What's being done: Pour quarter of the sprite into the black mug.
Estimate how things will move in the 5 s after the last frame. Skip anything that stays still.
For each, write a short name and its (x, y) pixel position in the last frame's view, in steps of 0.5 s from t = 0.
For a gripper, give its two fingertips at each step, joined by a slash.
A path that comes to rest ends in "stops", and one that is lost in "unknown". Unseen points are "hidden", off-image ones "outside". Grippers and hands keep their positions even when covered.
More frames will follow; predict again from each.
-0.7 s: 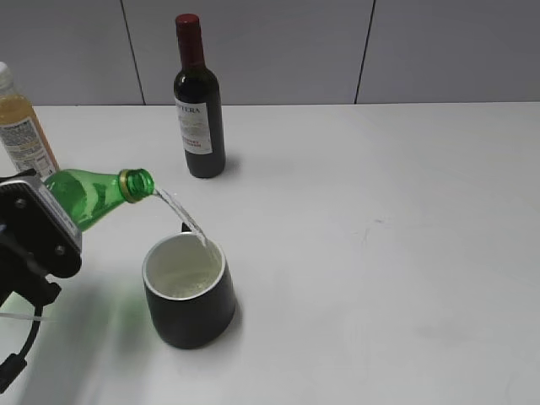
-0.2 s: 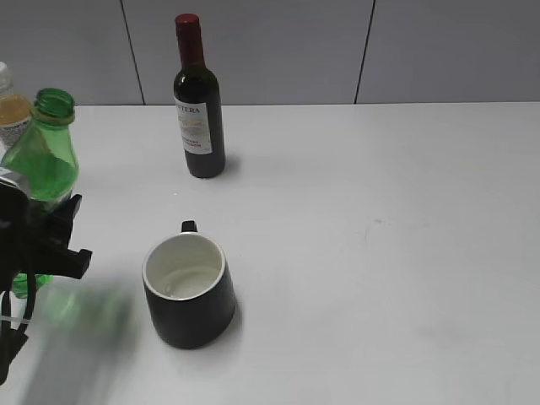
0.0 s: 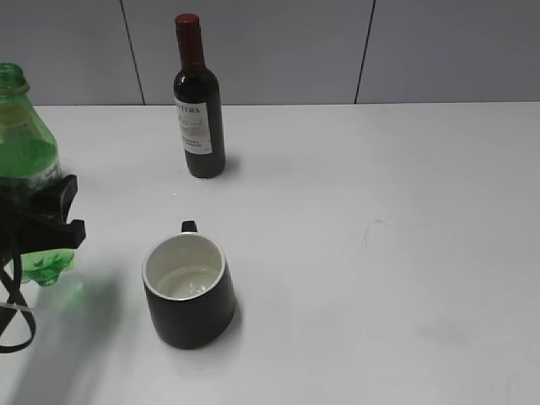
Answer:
green Sprite bottle: (26, 180) (70, 149) (104, 125) (109, 128) stops
robot's left gripper: (17, 175)/(62, 182) (68, 121)/(106, 125) (104, 123)/(137, 127) (108, 125)/(141, 129) (101, 130)/(148, 138) (79, 136)/(129, 145) (33, 140)/(88, 151) outside/(41, 150) outside outside outside

